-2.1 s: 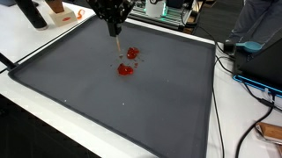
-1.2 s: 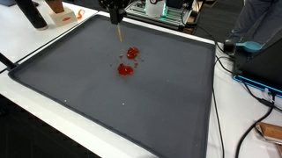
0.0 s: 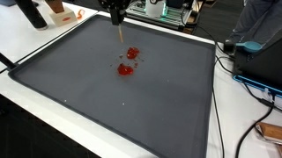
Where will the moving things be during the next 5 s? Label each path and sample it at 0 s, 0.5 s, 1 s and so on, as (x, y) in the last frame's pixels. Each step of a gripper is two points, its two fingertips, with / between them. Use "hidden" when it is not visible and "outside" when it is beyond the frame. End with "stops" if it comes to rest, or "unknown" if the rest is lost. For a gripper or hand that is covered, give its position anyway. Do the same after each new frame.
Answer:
thin wooden stick: (121, 33) (130, 51) (141, 63) (146, 71) (147, 76) (146, 78) (143, 78) (142, 77) (140, 76) (133, 71) (125, 64)
gripper: (116, 22)/(119, 22) (123, 41)/(127, 41) (135, 56)/(138, 55) (139, 64)/(141, 63) (140, 70)/(142, 69) (139, 72)/(142, 72) (136, 72)/(139, 71) (135, 72)/(137, 71) (133, 71)/(136, 70) (128, 65)/(130, 65) (119, 56)/(121, 56)

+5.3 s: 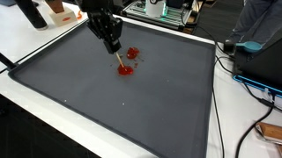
thin wooden stick: (120, 60) (119, 54) (118, 52) (117, 52) (111, 52) (106, 53) (104, 55) (103, 58) (102, 60) (104, 64) (104, 66)
gripper: (114, 50)/(116, 51) (113, 44)/(116, 45) (113, 42)/(116, 43) (112, 42)/(115, 43) (105, 45)/(107, 47) (104, 45)/(106, 48) (103, 48)/(105, 50) (102, 52)/(104, 55) (103, 55)/(104, 57) (105, 59)/(107, 61) (106, 61)/(108, 63)

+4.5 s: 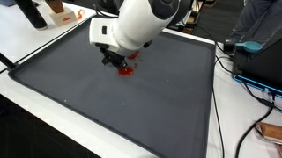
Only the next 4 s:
thin wooden stick: (104, 65) (104, 66) (104, 67) (105, 66) (108, 65) (112, 61) (116, 60) (119, 60) (122, 60)
gripper: (105, 59)/(107, 62) (105, 61)/(108, 63) (104, 61)/(106, 63) (104, 61)/(107, 63) (104, 59)/(107, 60) (107, 55)/(111, 55) (112, 51)/(115, 51) (118, 50)/(122, 50) (118, 49)/(122, 50)

